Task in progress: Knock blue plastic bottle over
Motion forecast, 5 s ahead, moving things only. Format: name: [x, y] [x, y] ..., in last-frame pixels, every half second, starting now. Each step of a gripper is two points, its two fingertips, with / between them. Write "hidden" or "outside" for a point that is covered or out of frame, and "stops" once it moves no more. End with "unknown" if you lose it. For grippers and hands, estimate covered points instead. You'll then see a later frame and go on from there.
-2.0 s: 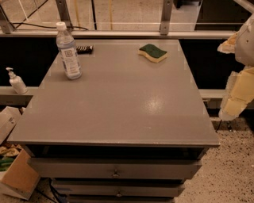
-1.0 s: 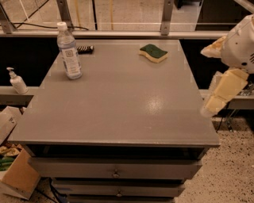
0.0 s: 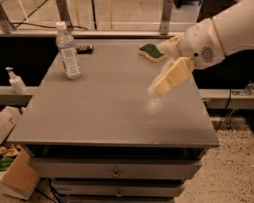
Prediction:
clear plastic bottle with blue label: [69, 54] [69, 54] [69, 54] [69, 54] [69, 54] [69, 54] [69, 54] [69, 52] [69, 49] [76, 44] [83, 38]
robot gripper: [150, 93]/[158, 46] [129, 89]/[140, 45] [124, 91]/[137, 47] [107, 91]/[125, 49] [92, 85]/[114, 48] [80, 77]/[104, 46] [68, 71]/[94, 45] [60, 63]/[82, 43] [58, 55]/[69, 44] [65, 51]/[75, 40] [72, 46]/[82, 36]

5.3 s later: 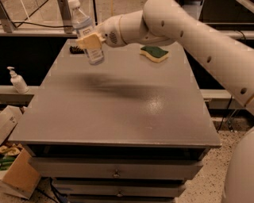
clear plastic bottle with blue label: [87, 35] [98, 46] [110, 57] [121, 68] [128, 76] [130, 81] [127, 86] stops
robot gripper: [77, 43]/[86, 33] [91, 54]/[98, 43] [104, 66]/[110, 54] [118, 78]/[122, 64] [127, 86]/[130, 71] [130, 91]/[132, 76] [126, 96]/[129, 80] [129, 99]/[133, 76] [132, 101]/[137, 71] [136, 101]/[144, 67] [144, 97]/[160, 67]

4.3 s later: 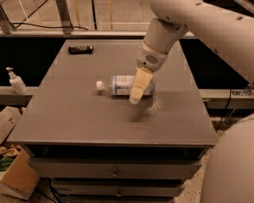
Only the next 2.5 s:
robot gripper: [133, 102]/[139, 67] [141, 98]/[155, 67] [149, 95]/[170, 67] [158, 91]/[184, 66] [161, 89]/[188, 65] [162, 88]/[188, 63]

